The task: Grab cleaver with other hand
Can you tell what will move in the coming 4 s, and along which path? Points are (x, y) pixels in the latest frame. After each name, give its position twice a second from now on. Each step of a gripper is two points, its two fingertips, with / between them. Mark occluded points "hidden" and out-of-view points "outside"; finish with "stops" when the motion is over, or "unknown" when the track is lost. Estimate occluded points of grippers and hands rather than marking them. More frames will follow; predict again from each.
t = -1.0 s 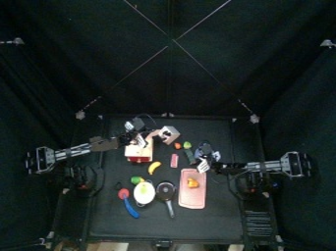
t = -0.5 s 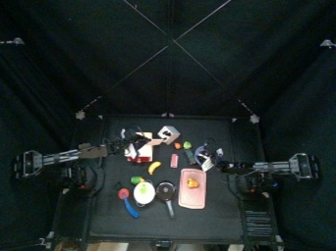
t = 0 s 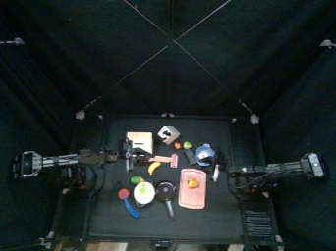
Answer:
wooden toy cleaver: (160, 159) (170, 170) (174, 170) (178, 171) (183, 172) stops
robot's left gripper: (149, 153)/(149, 160) (159, 164)/(157, 172) (166, 166)/(164, 175) (168, 169)/(167, 178) (173, 169)/(172, 177) stops
robot's right gripper: (197, 168)/(200, 161) (198, 182)/(198, 173) (197, 181)/(198, 171) (197, 181)/(197, 169) (195, 180)/(196, 169) (195, 180)/(196, 169) (196, 178)/(197, 170) stops

